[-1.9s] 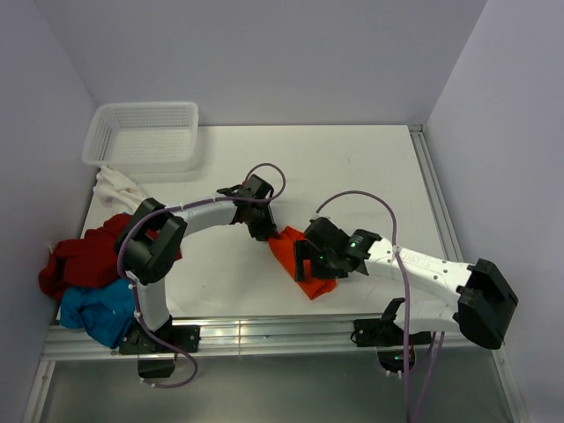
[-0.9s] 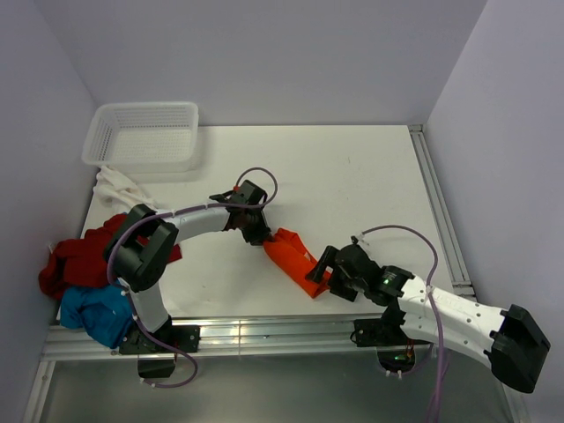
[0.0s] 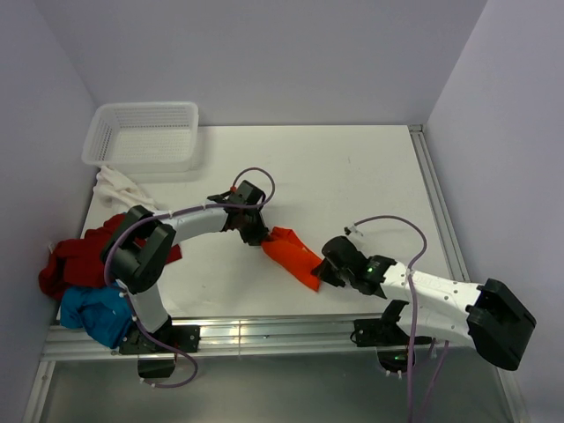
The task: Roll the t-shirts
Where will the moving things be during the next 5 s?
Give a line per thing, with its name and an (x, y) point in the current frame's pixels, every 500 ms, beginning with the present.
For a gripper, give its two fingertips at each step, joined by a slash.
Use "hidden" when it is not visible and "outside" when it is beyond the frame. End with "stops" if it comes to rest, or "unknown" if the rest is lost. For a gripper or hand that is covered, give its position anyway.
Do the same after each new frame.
robot's left gripper: (267, 244)/(271, 242) (241, 242)/(260, 231) (249, 241)/(265, 232) (252, 249)/(267, 244) (265, 237)/(281, 234) (271, 236)/(286, 235) (272, 237)/(273, 237) (263, 246)/(268, 244) (256, 232)/(267, 226) (265, 231)/(277, 230) (278, 234)/(278, 234)
robot's right gripper: (317, 273)/(317, 273) (318, 272)/(320, 273) (321, 267)/(324, 268) stops

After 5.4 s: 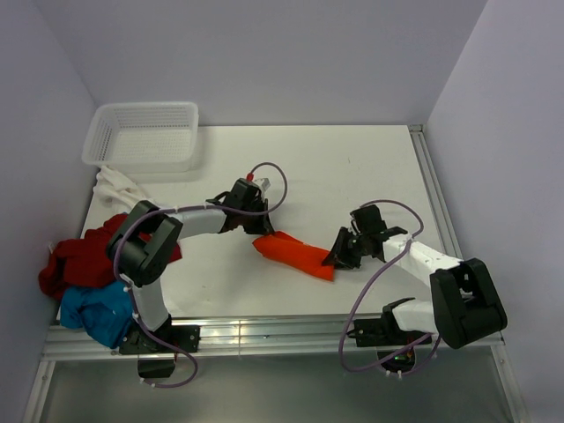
orange rolled t-shirt: (294, 255) (298, 255) (298, 255) (298, 256) (299, 257) (299, 257) (300, 256) (293, 242) (270, 205) (230, 164) (202, 147)
robot's left gripper: (272, 233)/(272, 233) (267, 233)/(267, 233) (246, 231)/(263, 221) (249, 246)/(267, 239) (253, 250)/(270, 245) (270, 247)/(287, 245) (278, 247)/(279, 247) (271, 241)/(274, 240) (250, 195)/(253, 194) (205, 154)/(208, 153) (177, 139)/(179, 138)
robot's right gripper: (325, 264)/(328, 266) (328, 265)/(331, 266) (328, 265)/(331, 267) (326, 265)/(329, 267) (325, 265)/(328, 267) (325, 265)/(328, 267) (325, 265)/(328, 267) (320, 254)/(323, 256) (300, 208)/(303, 210) (248, 166)/(251, 168) (205, 155)/(208, 157)

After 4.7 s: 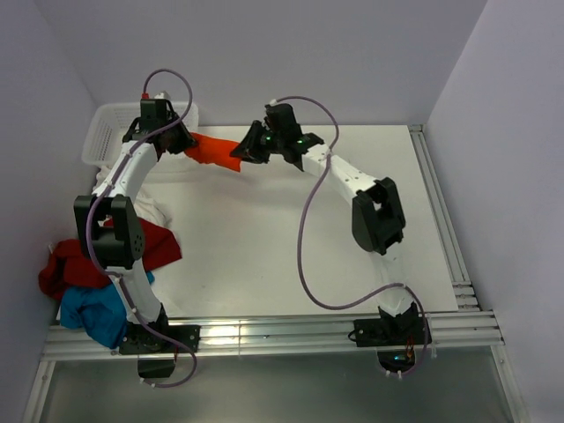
orange rolled t-shirt: (214, 151) (196, 145) (211, 167) (244, 165) (256, 168) (243, 182) (246, 190) (247, 193) stops
white plastic basket: (143, 137) (145, 131) (177, 151) (218, 164) (244, 172) stops
robot's left gripper: (192, 144)/(195, 143) (184, 141)/(186, 139) (206, 170)/(207, 169) (272, 177)/(274, 175) (224, 155)/(226, 153) (214, 181)/(217, 180) (219, 195)/(221, 193) (219, 198)/(223, 196) (203, 192)/(215, 187) (205, 182)/(215, 179) (225, 179)/(232, 176)
robot's right gripper: (231, 156)/(234, 158) (203, 153)/(206, 155) (220, 166)/(223, 167) (294, 158)/(297, 160) (276, 156)/(279, 158) (268, 178)/(271, 179) (269, 186)/(273, 187) (271, 190)/(275, 190) (276, 185)/(286, 186) (279, 183)/(288, 184) (281, 170)/(281, 170)

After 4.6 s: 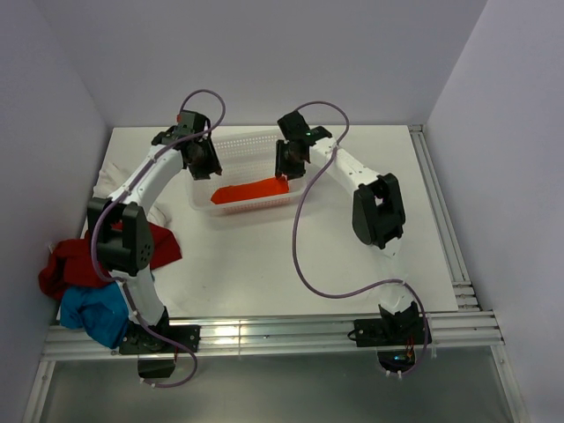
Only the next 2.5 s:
robot's left gripper: (211, 177)/(220, 174) (226, 182)/(233, 180) (228, 196)/(233, 194) (226, 167)/(238, 163) (209, 181)/(236, 173) (199, 200)/(224, 193)
robot's right gripper: (278, 178)/(287, 178) (280, 172)/(280, 172) (282, 187)/(282, 187) (277, 170)/(284, 170) (290, 164)/(317, 167) (315, 202)/(342, 205)

